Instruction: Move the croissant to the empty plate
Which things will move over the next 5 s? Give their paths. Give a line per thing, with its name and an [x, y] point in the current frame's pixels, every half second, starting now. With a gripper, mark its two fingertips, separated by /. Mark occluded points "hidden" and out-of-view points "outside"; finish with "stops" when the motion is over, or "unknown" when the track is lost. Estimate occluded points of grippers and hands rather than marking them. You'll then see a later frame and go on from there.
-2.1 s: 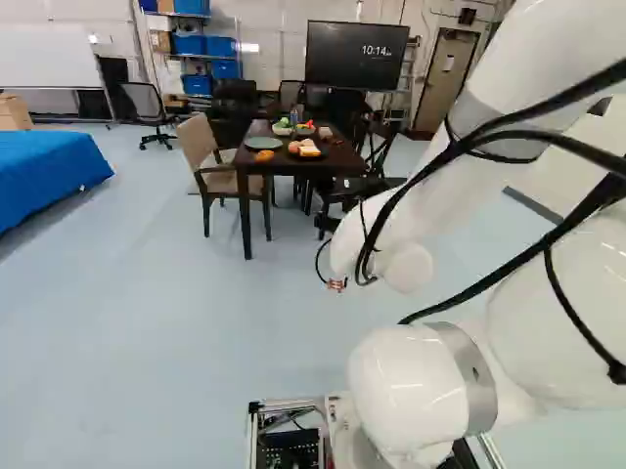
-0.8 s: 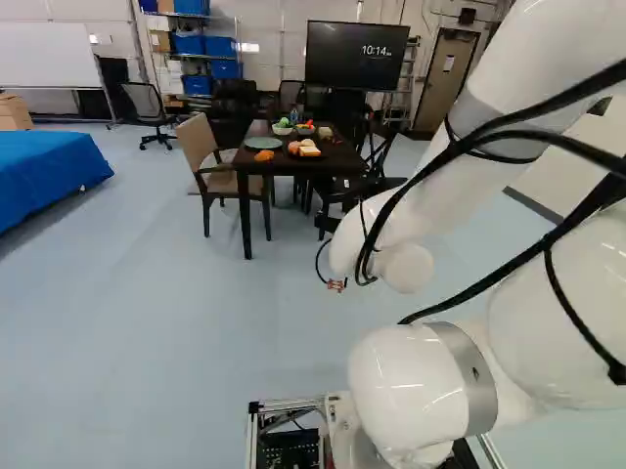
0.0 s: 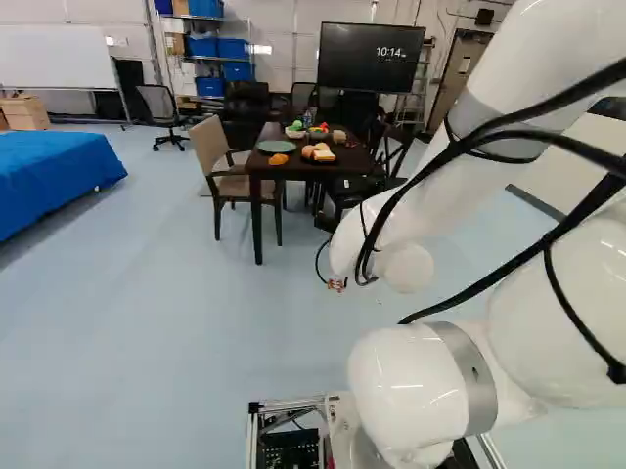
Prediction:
croissant: [278, 159] [304, 164] [311, 170] [316, 178] [322, 186] [326, 196] [331, 206] [334, 213] stops

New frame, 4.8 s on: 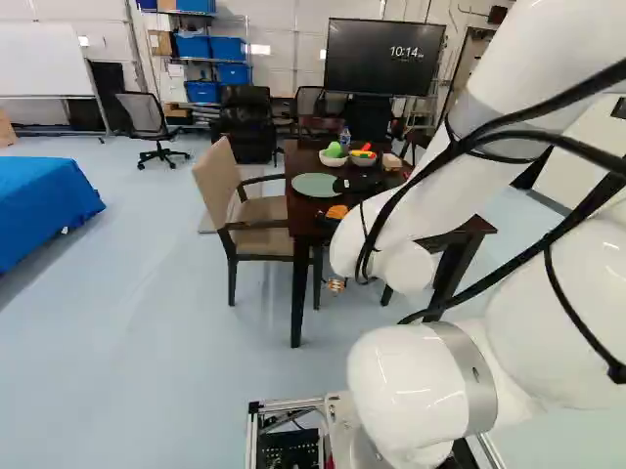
robot's right gripper: [323, 215]/[365, 215] [324, 208]/[366, 207] [323, 202]/[365, 202] [323, 201]/[364, 202] [322, 199]/[362, 201] [322, 197]/[361, 200] [320, 195]/[359, 198] [318, 193]/[356, 197] [316, 185]/[353, 196] [322, 182]/[360, 195] [329, 178]/[367, 190]

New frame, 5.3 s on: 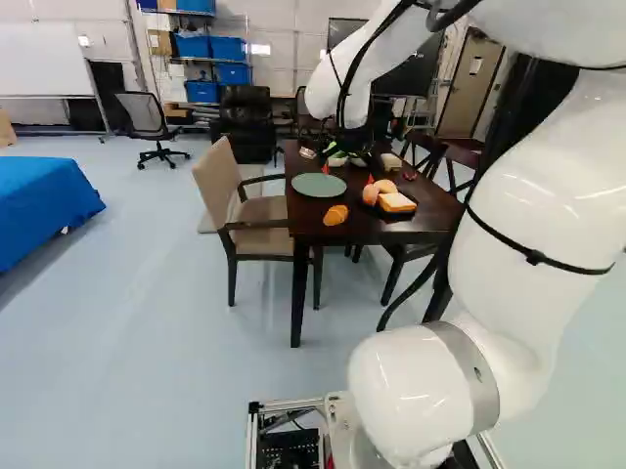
robot's right gripper: [330, 175]/[370, 185] [333, 179]/[374, 182] [325, 183]/[365, 187] [316, 186]/[355, 195] [320, 191]/[356, 201] [316, 197]/[349, 208] [323, 201]/[355, 212] [324, 204]/[356, 215] [327, 209]/[357, 221] stops

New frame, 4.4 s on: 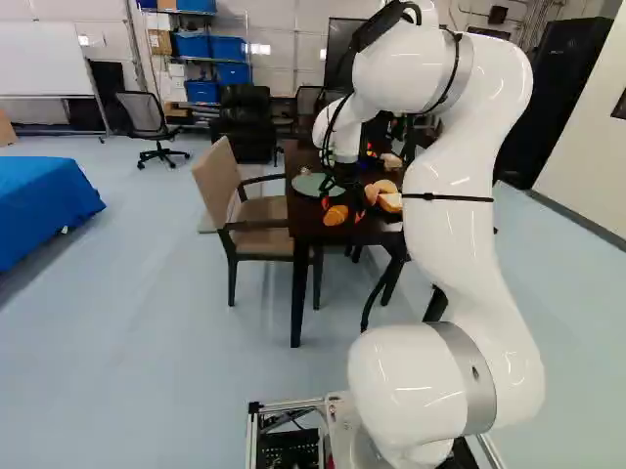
croissant: [335, 215] [335, 215] [335, 215] [335, 215] [335, 215] [335, 215] [335, 215] [335, 215] [335, 215] [335, 205] [334, 194]
robot's right gripper: [329, 210]/[358, 224] [329, 210]/[358, 224] [330, 206]/[359, 220] [329, 207]/[360, 222] [329, 205]/[359, 221] [330, 207]/[357, 221] [333, 210]/[353, 220] [336, 212]/[349, 219] [336, 211]/[349, 218] [335, 201]/[349, 209] [333, 191]/[347, 198]

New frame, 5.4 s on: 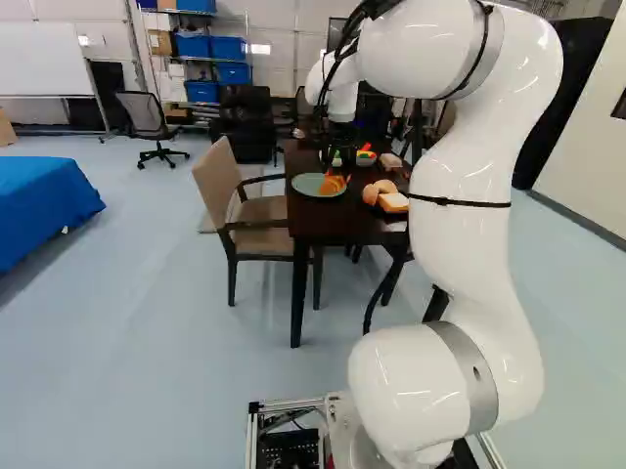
croissant: [332, 185] [325, 180] [321, 176] [318, 175] [317, 181] [317, 185] stops
robot's right gripper: [331, 183]/[345, 189] [324, 177]/[338, 183] [319, 170]/[332, 176] [317, 172]/[329, 178] [316, 180]/[328, 185] [316, 181]/[327, 187] [309, 175]/[334, 187] [309, 175]/[334, 187] [311, 168]/[336, 181] [312, 161]/[338, 174] [314, 156]/[342, 169]

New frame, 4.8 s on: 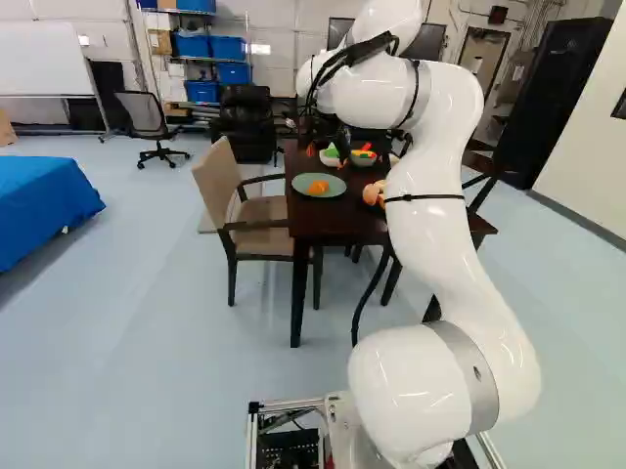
robot's right gripper: [313, 158]/[340, 171] [316, 153]/[344, 166] [315, 154]/[344, 166] [314, 155]/[344, 168] [313, 157]/[343, 171] [312, 161]/[343, 176] [311, 168]/[344, 182] [312, 179]/[347, 190] [315, 190]/[352, 198] [318, 201]/[357, 205] [321, 210]/[362, 211]

